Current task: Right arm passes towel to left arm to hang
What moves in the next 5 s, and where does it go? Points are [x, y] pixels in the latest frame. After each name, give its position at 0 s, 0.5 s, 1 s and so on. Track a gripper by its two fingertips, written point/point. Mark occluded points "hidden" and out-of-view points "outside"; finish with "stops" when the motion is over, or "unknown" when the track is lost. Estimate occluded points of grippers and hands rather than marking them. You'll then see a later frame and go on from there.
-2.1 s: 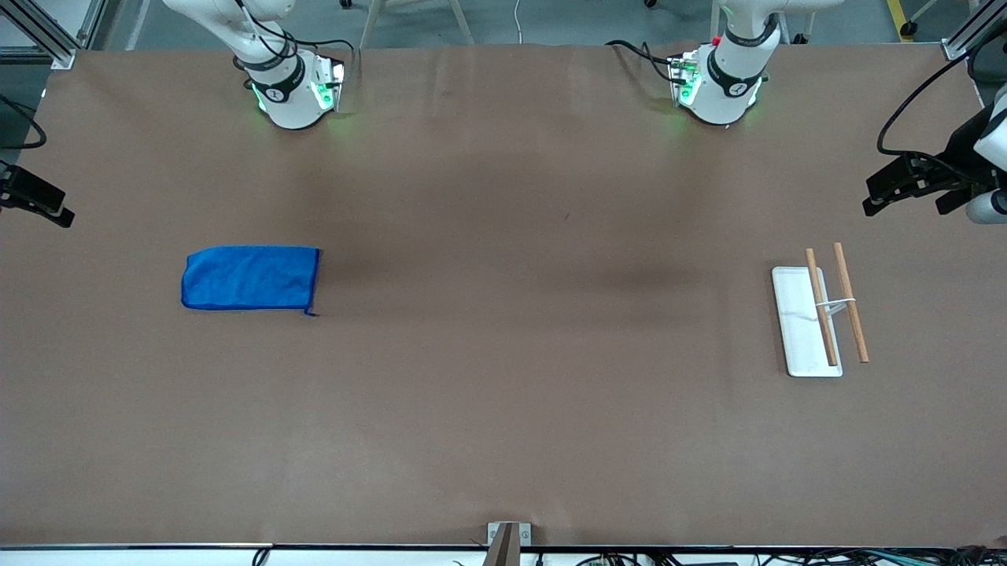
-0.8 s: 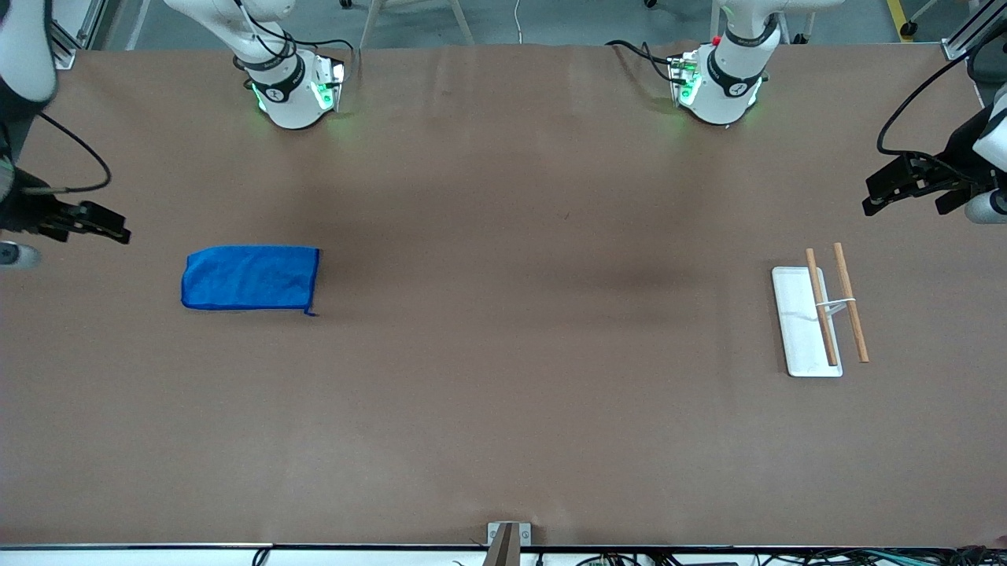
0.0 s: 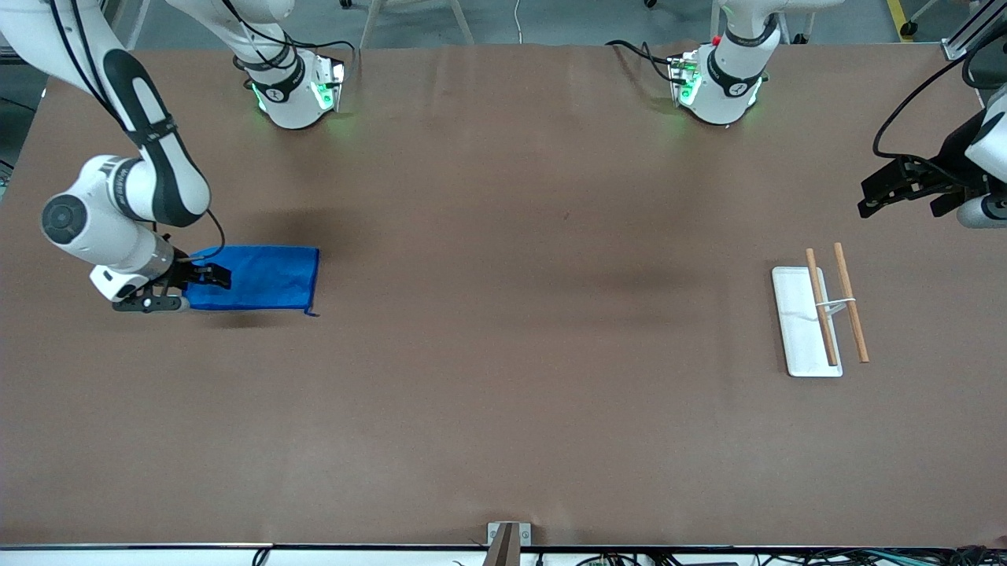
blue towel: [252, 278] [252, 278] [253, 279] [251, 282] [246, 289] [280, 286] [416, 262] [513, 222] [594, 167] [606, 154] [629, 138]
robot's left gripper: [864, 211]/[930, 210] [857, 214]/[923, 213] [853, 216]/[918, 216] [849, 220]/[913, 220] [843, 222]/[908, 223] [816, 220]/[876, 224] [750, 181]/[794, 193] [688, 166]/[712, 187] [660, 164]/[666, 190] [652, 166]/[646, 194] [652, 156]/[636, 188]
robot's right gripper: [185, 285]/[225, 284] [201, 285]/[239, 283] [216, 285]/[248, 282] [229, 285]/[233, 284] [202, 284]/[204, 284] [262, 282]/[264, 282] [400, 258]/[401, 258] [534, 211]/[535, 210] [593, 158]/[594, 157] [614, 137]/[614, 137] [633, 123]/[633, 122]

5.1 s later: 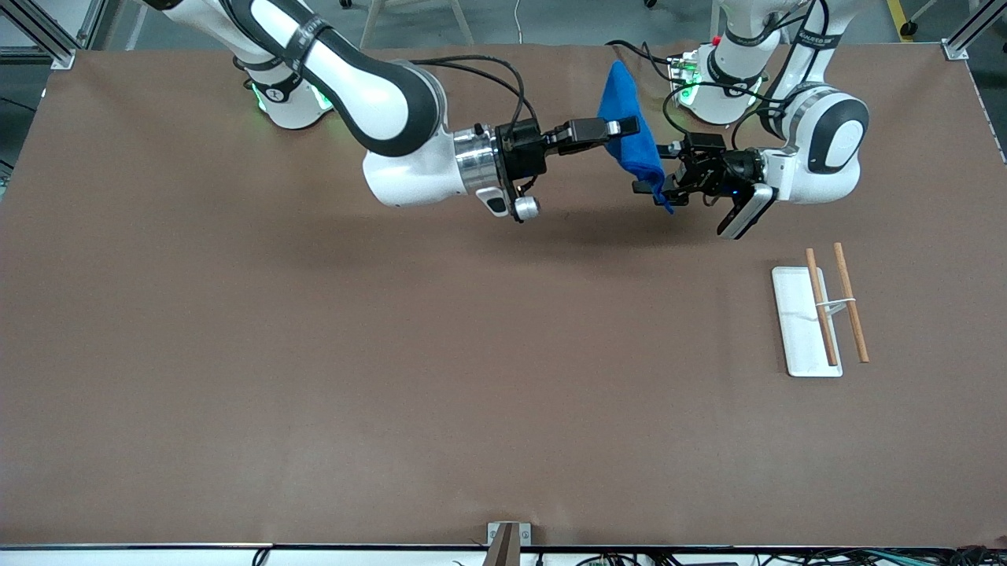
blue towel: [632, 135] [637, 140] [639, 144] [641, 155] [637, 196] [680, 234] [746, 269] [805, 286] [837, 290] [831, 291] [821, 292]
robot's left gripper: [652, 153]/[635, 186] [635, 149]/[617, 180] [630, 166]/[626, 174] [637, 175]/[637, 176] [645, 186]/[645, 187] [681, 211]/[681, 212] [760, 241]/[760, 242] [856, 265]/[857, 266] [909, 270]/[910, 270] [904, 278]/[905, 279] [893, 276]/[911, 285]
robot's right gripper: [636, 123]/[637, 123] [647, 130]/[648, 130] [648, 130]/[648, 129] [645, 142]/[646, 142] [606, 197]/[619, 189] [480, 279]/[506, 266] [319, 313]/[360, 307] [106, 338]/[168, 330] [6, 228]/[76, 227] [8, 213]/[70, 217] outside/[58, 215]

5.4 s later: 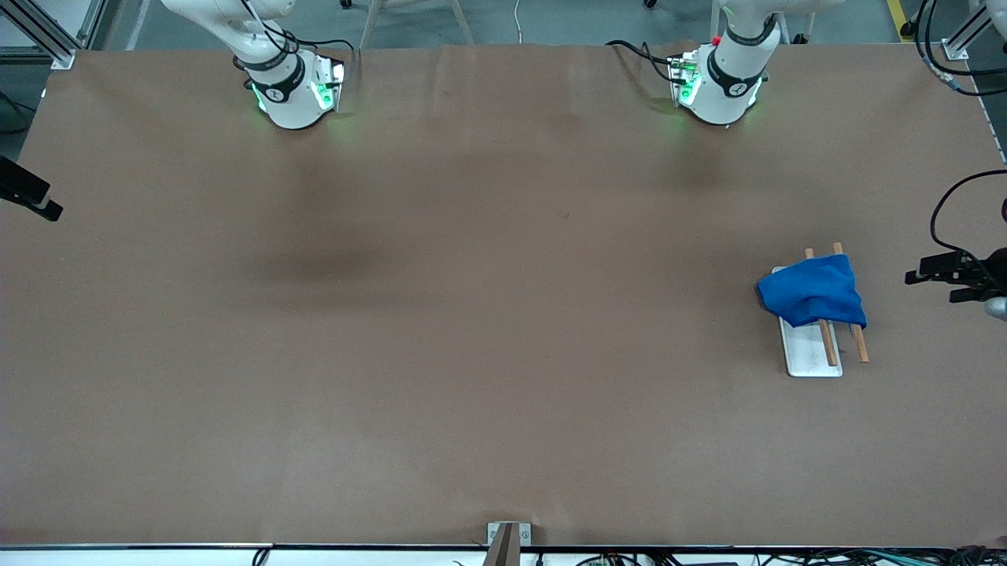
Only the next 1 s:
robot's left gripper: [911, 279]/[952, 295] [907, 278]/[960, 291] [872, 234]/[937, 243]

